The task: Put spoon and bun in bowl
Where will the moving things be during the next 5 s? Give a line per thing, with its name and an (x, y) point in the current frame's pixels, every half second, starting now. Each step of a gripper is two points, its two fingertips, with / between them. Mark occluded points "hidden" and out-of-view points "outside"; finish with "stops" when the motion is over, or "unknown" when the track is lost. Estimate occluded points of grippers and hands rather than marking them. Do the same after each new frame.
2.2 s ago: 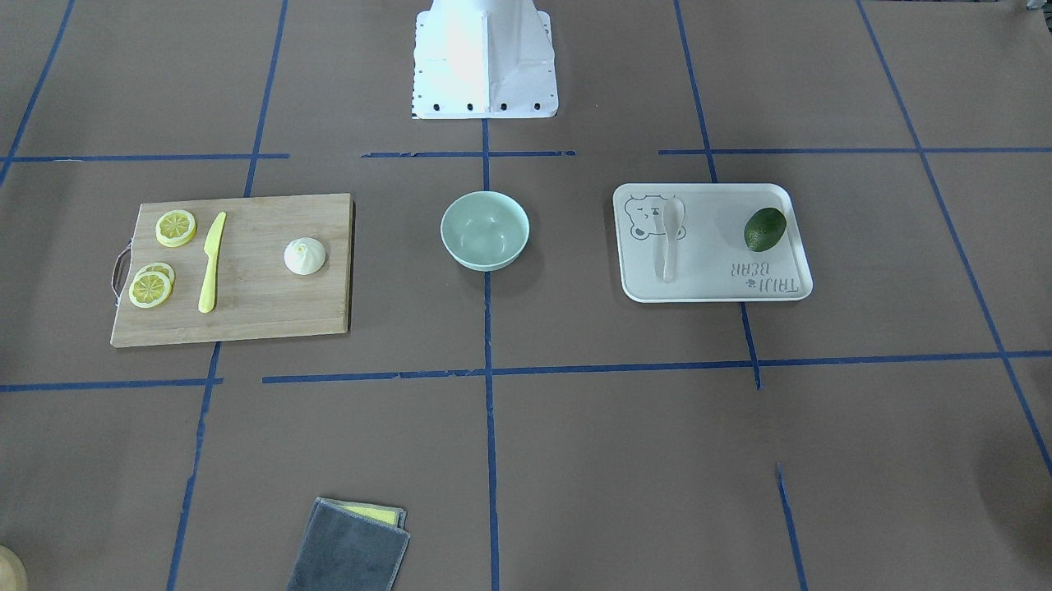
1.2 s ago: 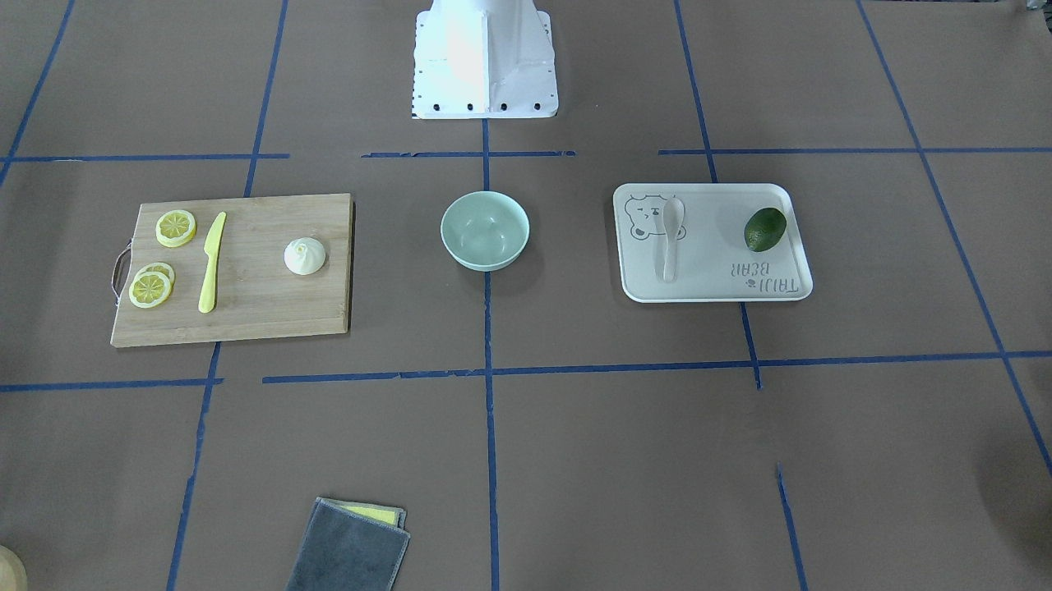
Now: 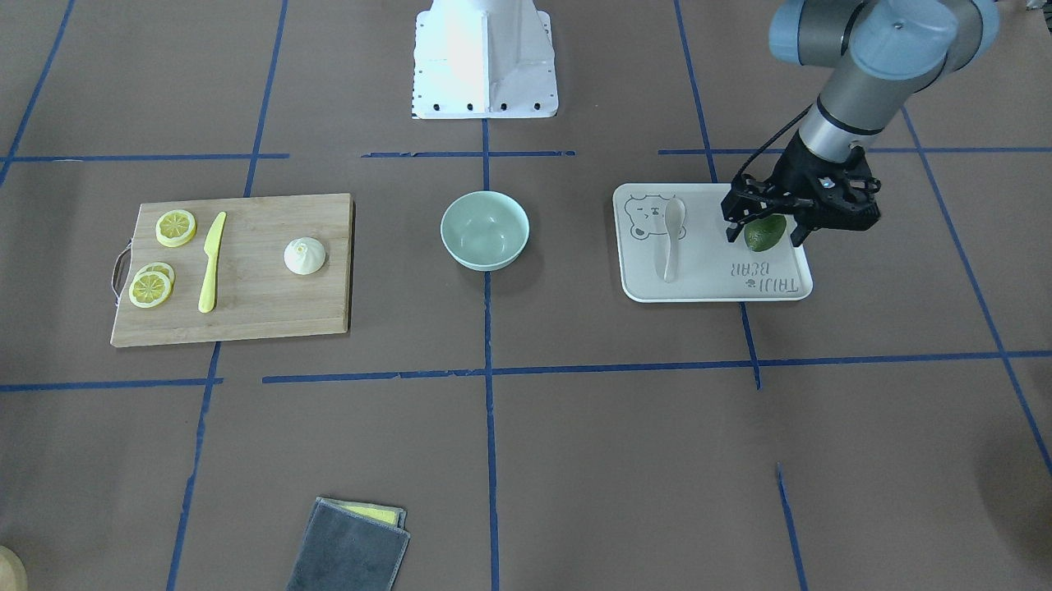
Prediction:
white spoon: (671, 235) (671, 235) (671, 235) (671, 235) (671, 235) (671, 235) (671, 235) (640, 232) (600, 229) (586, 229) (577, 229)
robot's left gripper: (796, 246)/(735, 241) (728, 254)/(673, 253) (709, 261)/(659, 259) (701, 257)/(654, 255) (694, 254)/(653, 252) (681, 255)/(665, 254) (676, 252)/(667, 251) (659, 242)/(650, 241) (602, 238)/(592, 238) (579, 234)/(569, 235) (577, 238)/(567, 238)
robot's right gripper: outside outside (15, 259)/outside (71, 260)/(8, 264) (97, 259)/(34, 265) (117, 258)/(54, 266) (163, 262)/(100, 269) (233, 266)/(172, 271) (301, 259)/(242, 262) (322, 251)/(267, 255) (321, 255)/(284, 257)

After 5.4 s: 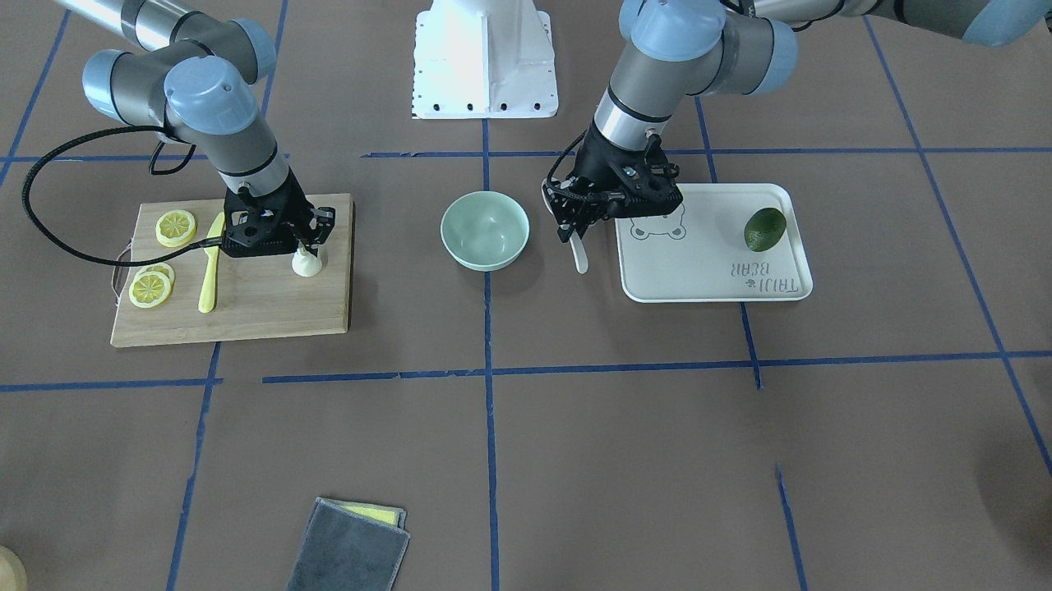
white spoon: (569, 230) (546, 244) (523, 255) (499, 250) (491, 251) (491, 251) (490, 251) (489, 250) (488, 248) stops
white bun: (306, 259) (303, 256) (302, 253) (316, 252) (336, 249) (392, 235) (449, 222) (488, 212) (502, 210) (503, 218) (504, 226)
robot's left gripper: (574, 241)/(564, 242) (547, 255)/(537, 256) (515, 266)/(505, 267) (506, 257)/(494, 259) (539, 247)/(489, 251) (641, 250)/(577, 252) (745, 260)/(672, 261) (793, 269)/(717, 270) (804, 272)/(728, 273) (812, 275)/(736, 275) (919, 283)/(836, 277)
robot's right gripper: (314, 257)/(302, 258) (308, 252)/(298, 253) (314, 250)/(305, 250) (322, 249)/(313, 250) (349, 244)/(340, 245) (429, 215)/(420, 215) (483, 212)/(474, 213) (507, 208)/(463, 210) (514, 204)/(457, 207) (509, 207)/(452, 211) (439, 219)/(378, 223)

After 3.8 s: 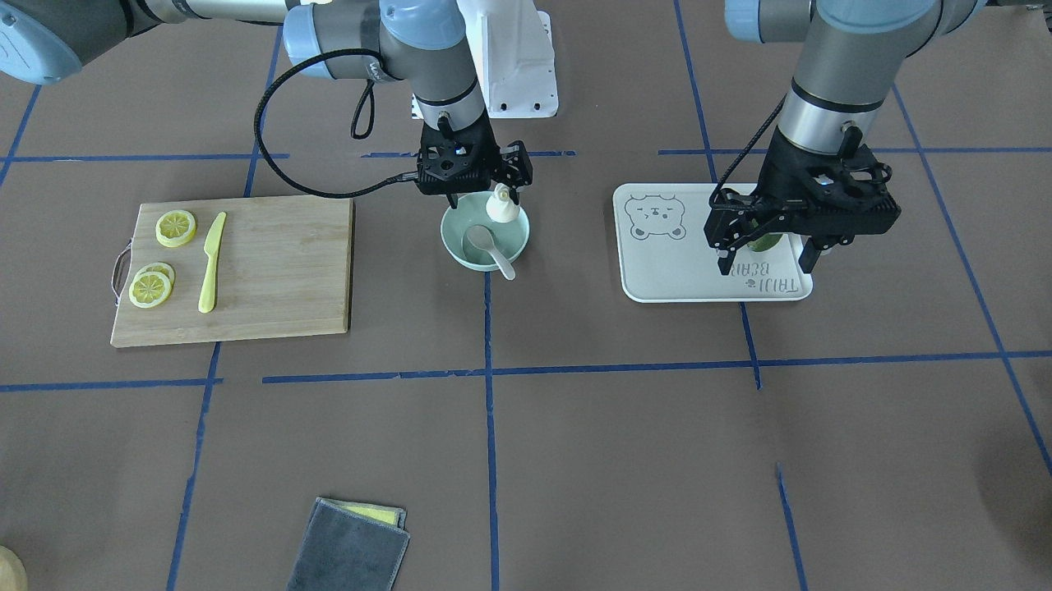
white bun: (501, 207) (502, 215) (504, 223) stops
robot's left gripper: (803, 271)/(727, 272) (806, 274)/(730, 275) (861, 279)/(782, 276) outside/(967, 271) outside outside outside stops
robot's right gripper: (515, 204)/(458, 207) (514, 205)/(457, 208) (476, 215)/(417, 218) (365, 239)/(298, 244) (195, 271)/(117, 282) (10, 289)/outside outside outside outside outside outside

